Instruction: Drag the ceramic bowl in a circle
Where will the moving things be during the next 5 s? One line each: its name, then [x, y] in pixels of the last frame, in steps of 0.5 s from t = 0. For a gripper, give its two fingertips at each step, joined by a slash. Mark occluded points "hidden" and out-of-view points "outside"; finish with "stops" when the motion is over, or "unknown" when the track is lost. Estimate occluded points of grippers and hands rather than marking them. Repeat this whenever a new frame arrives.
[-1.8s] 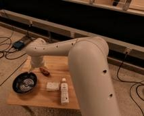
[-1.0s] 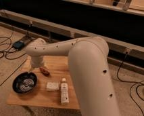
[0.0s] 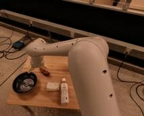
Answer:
black ceramic bowl: [25, 83] [25, 83] [25, 83] [25, 83] [25, 83] [25, 83] [25, 83] [29, 78] [36, 75] [38, 79] [36, 84]
robot's right gripper: [30, 73]/[46, 70] [30, 73]/[46, 70] [29, 74]/[46, 70] [28, 79]/[44, 74] [28, 80]/[43, 75] [30, 81]/[41, 77] [35, 79]/[37, 78] [39, 75]/[40, 75] [45, 71]/[46, 71] [49, 73]/[50, 73] [47, 79]/[48, 79]

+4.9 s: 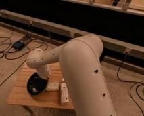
black ceramic bowl: [38, 84] [31, 86] [24, 89] [20, 88] [23, 80] [31, 73] [38, 72] [41, 75] [37, 82] [29, 88] [25, 88]
robot's right gripper: [49, 78]/[50, 78] [41, 85]/[42, 85] [33, 86]/[34, 86] [30, 82]/[30, 81] [32, 74]/[33, 74] [40, 68]/[41, 68] [46, 66]/[47, 66] [50, 69]/[51, 69] [49, 75]/[50, 75] [40, 82]/[41, 81] [32, 82]/[33, 82]

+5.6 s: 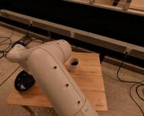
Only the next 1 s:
black ceramic bowl: [25, 81] [29, 78] [33, 76]
robot's right gripper: [34, 76]/[36, 74] [34, 74]/[44, 68] [35, 75]/[48, 68]

